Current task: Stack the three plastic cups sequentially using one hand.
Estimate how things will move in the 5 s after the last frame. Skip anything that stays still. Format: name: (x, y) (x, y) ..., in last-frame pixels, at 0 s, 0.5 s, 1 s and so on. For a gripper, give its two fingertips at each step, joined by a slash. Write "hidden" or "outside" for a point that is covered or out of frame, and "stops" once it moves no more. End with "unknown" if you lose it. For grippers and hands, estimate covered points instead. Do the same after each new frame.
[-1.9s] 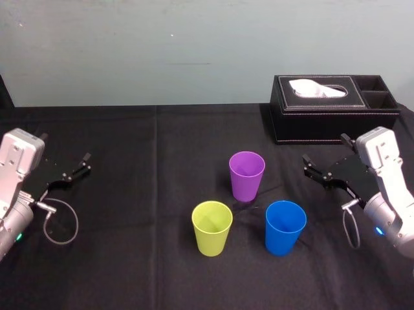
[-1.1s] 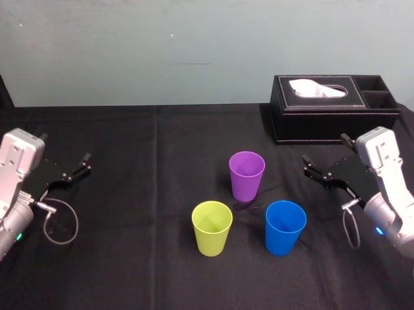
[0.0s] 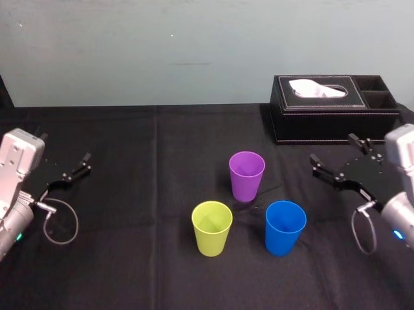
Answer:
robot's right gripper: (312, 154)/(348, 136) (323, 177)/(357, 155) (314, 214)/(344, 185) (304, 237)/(331, 206) (293, 245)/(318, 215) (288, 246)/(312, 216) (281, 245)/(305, 215) (275, 240)/(298, 211) (267, 237)/(290, 208) (265, 235)/(287, 207) (267, 231)/(284, 210)

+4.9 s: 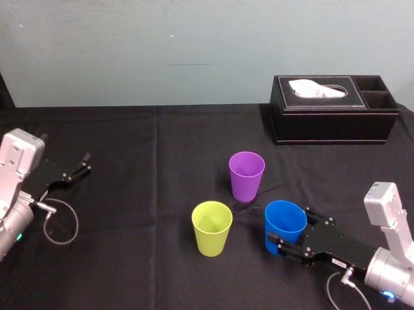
blue plastic cup: (285, 227) (285, 227) (281, 201) (278, 176) (274, 150) (266, 147) (258, 144) (251, 143) (249, 149) (249, 154) (248, 164)
robot's right gripper: (267, 231)/(285, 210) (267, 231)/(284, 210) (275, 210)/(294, 189) (273, 176)/(293, 156) (254, 152)/(275, 132) (241, 149)/(262, 130) (237, 144)/(257, 126) (234, 145)/(254, 127) (232, 150)/(252, 133) (232, 156)/(252, 138) (232, 157)/(252, 139)

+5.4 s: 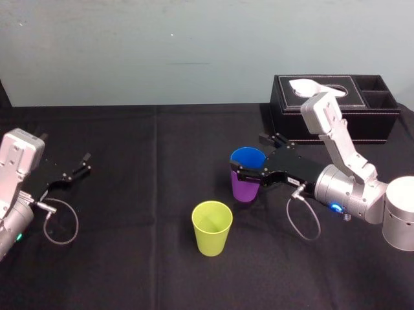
robot's right gripper: (229, 160)/(256, 136) (231, 158)/(258, 134) (245, 173)/(271, 145) (252, 210)/(276, 180) (239, 237)/(261, 205) (228, 243)/(250, 210) (217, 247)/(238, 213) (211, 246)/(231, 213) (206, 244)/(226, 212) (199, 243)/(219, 211) (193, 239)/(214, 208)

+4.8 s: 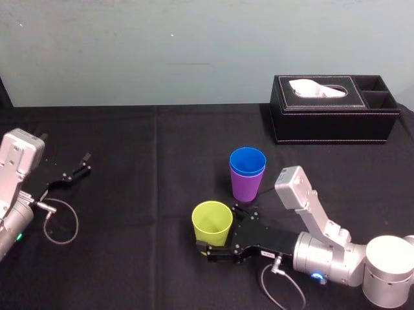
lime green plastic cup: (212, 228) (212, 228) (213, 226) (213, 226) (227, 203) (244, 176) (256, 152) (257, 138) (254, 138) (251, 141) (250, 145)
robot's right gripper: (194, 241)/(215, 209) (194, 239)/(214, 208) (196, 234)/(211, 212) (196, 234)/(211, 212) (204, 217)/(222, 195) (228, 182)/(247, 162) (237, 154)/(258, 136) (237, 142)/(258, 125) (236, 142)/(256, 125) (233, 144)/(254, 127) (232, 150)/(252, 133)

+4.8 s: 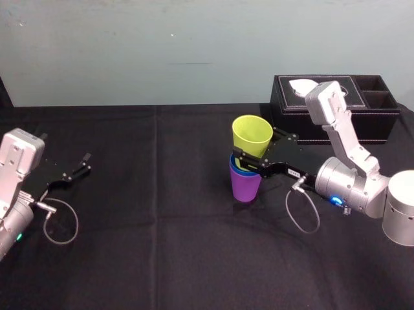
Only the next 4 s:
lime green plastic cup: (250, 143) (250, 147) (248, 158) (248, 167) stops
robot's right gripper: (233, 147)/(253, 130) (232, 153)/(252, 137) (231, 154)/(253, 136) (229, 157)/(256, 134) (233, 150)/(262, 128) (275, 137)/(307, 117) (306, 151)/(337, 135) (306, 157)/(337, 141) unknown

